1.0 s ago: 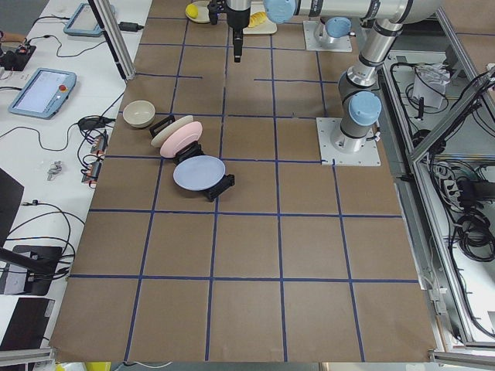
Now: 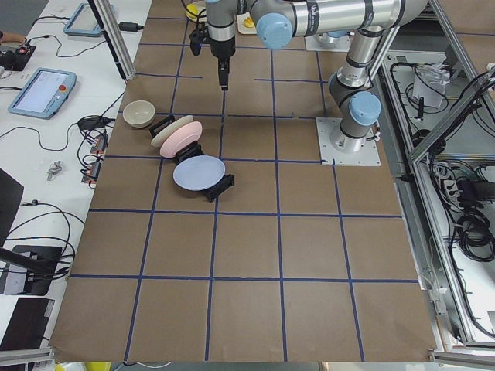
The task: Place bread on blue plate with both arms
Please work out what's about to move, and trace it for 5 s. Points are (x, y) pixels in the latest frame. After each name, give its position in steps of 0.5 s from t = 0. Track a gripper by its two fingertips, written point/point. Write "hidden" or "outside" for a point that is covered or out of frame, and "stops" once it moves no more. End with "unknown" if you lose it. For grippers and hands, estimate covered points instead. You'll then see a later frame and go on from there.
blue plate: (199, 172) (199, 172) (199, 172) (199, 172) (199, 172) hidden hidden hidden hidden (231, 132) (232, 98)
yellow bread: (255, 19) (255, 19) (255, 19) (255, 19) (255, 19) hidden hidden hidden hidden (263, 0) (263, 0)
left gripper: (224, 90)/(224, 87) (204, 140)/(206, 135) (194, 169)/(197, 164) (186, 195)/(189, 188) (186, 204)/(190, 195) (187, 198)/(189, 192) (186, 194)/(188, 190) (189, 185)/(191, 182) (203, 167)/(204, 164) (216, 147)/(217, 144) (222, 108)/(223, 105)

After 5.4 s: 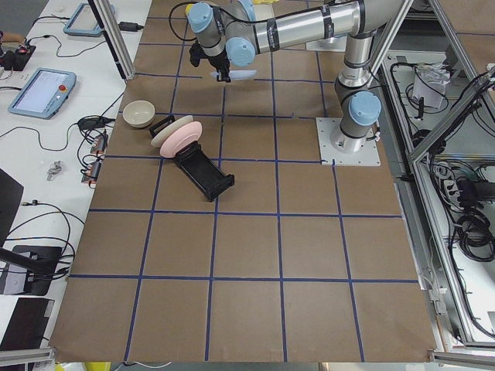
yellow bread: (263, 0) (261, 3) (259, 6) (258, 9) hidden hidden (225, 70) stops
left gripper: (227, 80)/(227, 77) (224, 79)/(224, 75) (221, 77)/(221, 74) (218, 76)/(218, 73) (218, 82)/(218, 77) (220, 82)/(220, 77) (226, 74)/(226, 71) (229, 68)/(229, 65) (232, 62)/(232, 59) stops
right gripper: outside outside outside (253, 9)/(254, 15) (234, 31)/(235, 36) (223, 51)/(224, 56) (225, 66)/(226, 72) (227, 58)/(228, 64) (229, 48)/(230, 54) stops

